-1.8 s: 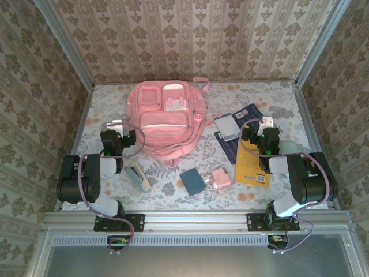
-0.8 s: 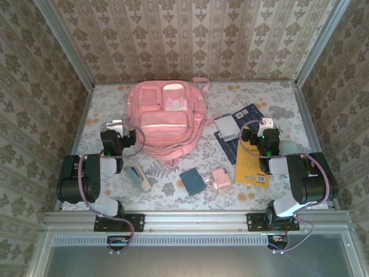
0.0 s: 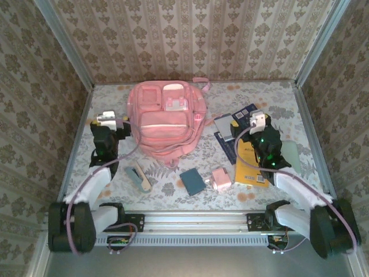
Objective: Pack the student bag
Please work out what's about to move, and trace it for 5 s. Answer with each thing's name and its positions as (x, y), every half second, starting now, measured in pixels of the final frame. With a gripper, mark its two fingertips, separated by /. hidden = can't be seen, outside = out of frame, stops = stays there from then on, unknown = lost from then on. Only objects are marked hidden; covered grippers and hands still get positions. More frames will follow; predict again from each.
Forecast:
pink backpack: (166, 120) (166, 120) (166, 120) (166, 120) (166, 119) (166, 119) (168, 121) (168, 121) (168, 121) (169, 119) (174, 114)
robot's left gripper: (101, 120)/(123, 118) (126, 106)/(151, 111) (121, 137)/(143, 132) (114, 151)/(134, 141) (108, 155)/(128, 145) (108, 155)/(129, 145) (112, 154)/(132, 145) (117, 154)/(136, 144) (112, 154)/(132, 143) (111, 153)/(131, 142) (116, 149)/(134, 138)
robot's right gripper: (235, 120)/(257, 114) (215, 115)/(238, 104) (205, 124)/(226, 119) (170, 159)/(181, 140) (159, 152)/(166, 137) (160, 149)/(163, 145) (173, 145)/(174, 145) (182, 137)/(183, 136) (162, 156)/(167, 144) (160, 150)/(161, 148) (180, 136)/(180, 136)

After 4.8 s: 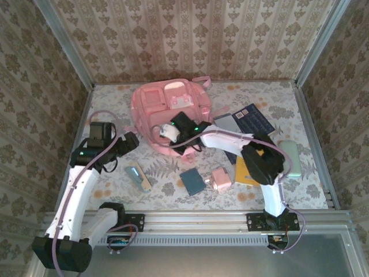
pink backpack: (171, 117) (178, 111) (189, 105) (195, 103) (195, 106) (195, 113) (193, 115) (176, 113) (164, 114) (166, 115) (168, 116)
robot's left gripper: (115, 151)/(133, 141) (126, 143)/(142, 134) (145, 128)/(153, 125) (155, 117)/(163, 117) (153, 103)/(162, 100) (162, 108)/(171, 103) (166, 109)/(166, 109) (148, 114)/(148, 114) (142, 125)/(142, 125) (147, 125)/(147, 125) (152, 126)/(152, 126)
robot's right gripper: (172, 145)/(172, 144) (186, 130)/(186, 129) (201, 120)/(201, 120) (203, 119)/(204, 119) (202, 122)/(202, 122) (196, 135)/(196, 135) (196, 137)/(196, 137) (197, 130)/(197, 129) (200, 127)/(208, 122) (177, 140)/(184, 137) (161, 152)/(171, 149)

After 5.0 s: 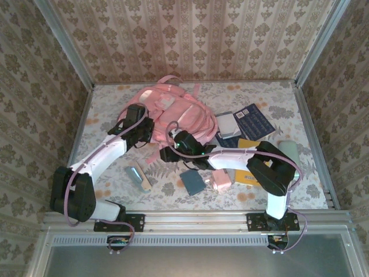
robot's right gripper: (162, 152)/(171, 150) (159, 148)/(168, 147) (160, 144)/(164, 144) (165, 146)/(165, 146) (168, 150)/(174, 149) (161, 150)/(168, 148) (157, 143)/(162, 142) (161, 144)/(161, 144) (168, 148)/(171, 147) (164, 157)/(173, 152) (164, 149)/(172, 144)

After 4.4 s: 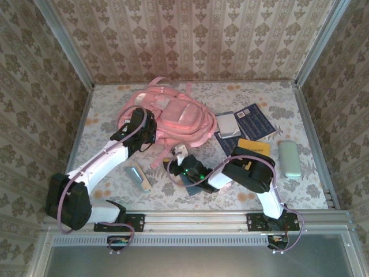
pink backpack: (168, 116) (168, 116) (169, 117) (170, 117) (170, 117) (167, 118) (162, 118) (158, 118) (163, 116) (167, 113) (170, 112)
robot's left gripper: (154, 125)/(154, 125) (155, 127)/(155, 127) (156, 128)/(156, 128) (155, 129)/(155, 129) (154, 128)/(154, 128) (151, 130)/(151, 130) (146, 130)/(146, 130) (139, 130)/(140, 130) (149, 113)/(151, 110) (144, 134)/(150, 124) (152, 140)/(155, 131)
robot's right gripper: (165, 158)/(174, 153) (164, 150)/(173, 145) (167, 143)/(169, 141) (171, 143)/(171, 143) (175, 142)/(175, 142) (180, 146)/(180, 146) (187, 148)/(187, 148) (196, 146)/(197, 145) (190, 147)/(190, 147) (178, 150)/(178, 150) (172, 150)/(172, 150)

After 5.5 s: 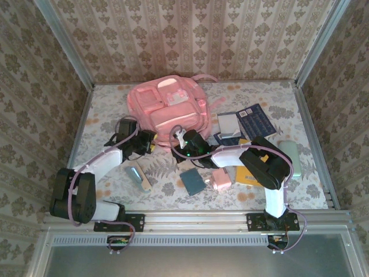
pink backpack: (170, 112) (170, 112) (170, 112) (170, 112) (168, 112) (166, 113) (164, 115) (163, 116) (163, 118) stops
robot's left gripper: (154, 144)/(156, 136) (156, 146)/(158, 139) (158, 145)/(160, 138) (160, 141)/(160, 141) (153, 136)/(154, 136) (149, 130)/(149, 130) (144, 128)/(144, 128) (140, 128)/(140, 127) (136, 115)/(145, 108) (173, 115)/(184, 117) (176, 117)/(189, 122)
robot's right gripper: (172, 150)/(172, 150) (171, 151)/(171, 150) (170, 151)/(170, 151) (171, 151)/(171, 151) (172, 148)/(172, 148) (182, 144)/(183, 144) (191, 139)/(191, 139) (196, 136)/(196, 136) (194, 140)/(194, 140) stops

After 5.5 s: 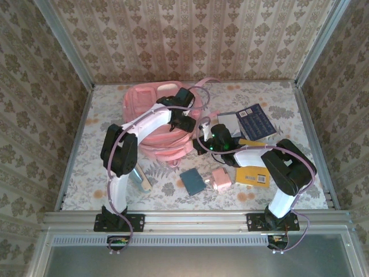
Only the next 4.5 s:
pink backpack: (163, 119) (163, 119) (163, 119) (164, 118) (164, 118) (165, 117) (165, 119) (165, 115) (164, 109) (164, 109)
robot's left gripper: (175, 122)/(189, 127) (178, 125)/(183, 127) (178, 123)/(179, 123) (177, 120)/(177, 120) (177, 118)/(177, 118) (176, 117)/(176, 117) (175, 116)/(175, 116) (176, 100)/(177, 100) (173, 107)/(184, 108) (162, 126)/(176, 128)
robot's right gripper: (192, 140)/(193, 140) (192, 140)/(193, 140) (194, 141)/(195, 141) (197, 138)/(198, 138) (202, 131)/(203, 131) (205, 119)/(205, 118) (203, 110)/(208, 108) (214, 107)/(222, 106) (217, 125)/(227, 125) (212, 158)/(233, 156)

